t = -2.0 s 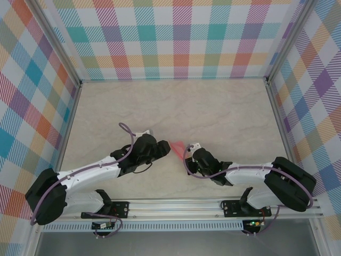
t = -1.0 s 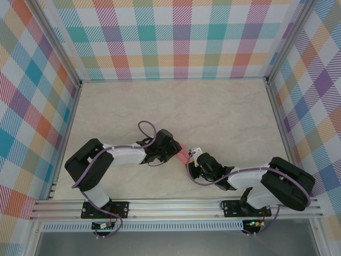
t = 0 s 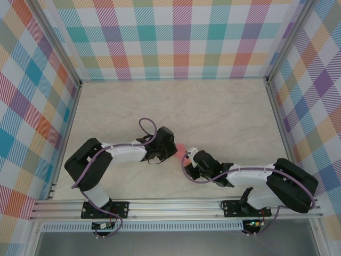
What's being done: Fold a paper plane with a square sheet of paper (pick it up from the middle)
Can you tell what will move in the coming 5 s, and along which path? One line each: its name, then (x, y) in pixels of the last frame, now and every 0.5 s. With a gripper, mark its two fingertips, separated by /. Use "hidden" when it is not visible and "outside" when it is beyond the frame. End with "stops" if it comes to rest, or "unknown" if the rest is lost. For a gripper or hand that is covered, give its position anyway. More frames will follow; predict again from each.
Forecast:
pink folded paper: (182, 155) (181, 155) (181, 155) (176, 155) (173, 155) stops
robot's left gripper: (175, 150)/(175, 150) (175, 150)/(175, 150) (175, 150)/(175, 150) (160, 144)/(168, 139) (152, 151)/(159, 146) (162, 152)/(167, 149) (162, 156)/(172, 149) (161, 153)/(169, 147) (164, 152)/(166, 151) stops
robot's right gripper: (186, 167)/(188, 165) (184, 166)/(188, 163) (187, 164)/(187, 164) (181, 165)/(181, 165) (176, 166)/(176, 166) (177, 167)/(177, 167) (176, 167)/(178, 167) (177, 167)/(179, 167) (178, 170)/(182, 168) (177, 169)/(181, 167) (180, 168)/(180, 168)

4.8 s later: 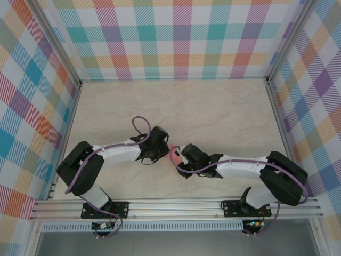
robot's left gripper: (165, 152)/(166, 151) (161, 152)/(166, 149) (150, 152)/(158, 148) (157, 154)/(161, 152) (166, 155)/(170, 153) (164, 152)/(169, 150) (170, 158)/(175, 156) (170, 158)/(175, 157) stops
robot's right gripper: (179, 169)/(181, 167) (178, 169)/(178, 169) (174, 170)/(174, 170) (175, 168)/(175, 168) (175, 170)/(175, 170) (176, 169)/(176, 169) (175, 169)/(176, 169) (175, 169)/(176, 169) (175, 168)/(175, 169) (175, 169)/(176, 169) (177, 169)/(179, 170)

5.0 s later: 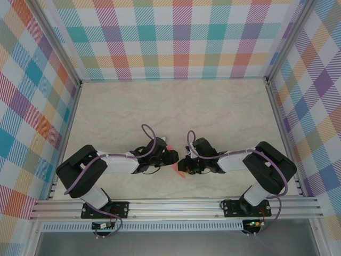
robot's right gripper: (177, 169)/(179, 170) (179, 169)/(180, 170) (180, 173)/(180, 173) (181, 173)/(182, 174) (181, 171)/(183, 172) (179, 172)/(179, 172) (179, 174)/(179, 174) (181, 176)/(181, 176) (178, 179)/(179, 179) (181, 174)/(183, 174) (174, 174)/(175, 175)

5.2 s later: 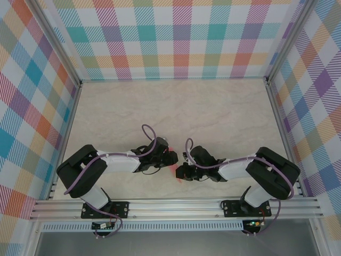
robot's left gripper: (170, 160)/(176, 159) (170, 160)/(176, 159) (170, 160)/(176, 159) (170, 160)/(176, 159) (169, 160)/(176, 159) (169, 160)/(176, 159) (169, 160)/(176, 159) (168, 160)/(175, 158) (170, 152)/(176, 151) (168, 158)/(173, 157) (169, 157)/(174, 157)
robot's right gripper: (174, 176)/(175, 176) (177, 179)/(178, 180) (181, 184)/(182, 184) (176, 173)/(178, 174) (173, 172)/(175, 173) (172, 171)/(174, 172) (172, 173)/(173, 173) (173, 175)/(174, 175) stops

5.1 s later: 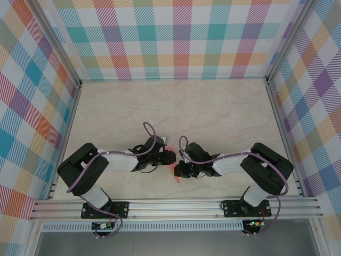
robot's left gripper: (169, 157)/(174, 157) (168, 152)/(172, 152) (167, 148)/(172, 147) (161, 136)/(166, 135) (165, 147)/(168, 147) (167, 156)/(170, 156) stops
robot's right gripper: (174, 175)/(174, 175) (175, 175)/(175, 175) (176, 175)/(176, 175) (176, 176)/(176, 176) (178, 175)/(178, 175) (179, 175)/(180, 175) (174, 175)/(176, 176) (180, 182)/(183, 182) (183, 179)/(187, 179) (176, 182)/(179, 182) (183, 184)/(187, 184)

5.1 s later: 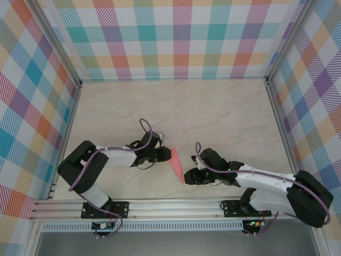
robot's left gripper: (167, 155)/(170, 155) (160, 152)/(171, 151) (155, 159)/(170, 157) (161, 159)/(176, 157) (165, 159)/(173, 157) (164, 161)/(166, 160) (162, 162)/(162, 162) (162, 162)/(163, 162) (162, 162)/(163, 162) (161, 161)/(162, 161) (158, 160)/(162, 159)
robot's right gripper: (184, 180)/(189, 180) (192, 173)/(204, 174) (194, 173)/(206, 174) (193, 173)/(206, 174) (193, 173)/(205, 174) (189, 172)/(200, 172) (179, 169)/(189, 169) (171, 168)/(179, 167) (170, 170)/(175, 169) (170, 170)/(172, 170) (178, 166)/(179, 166)

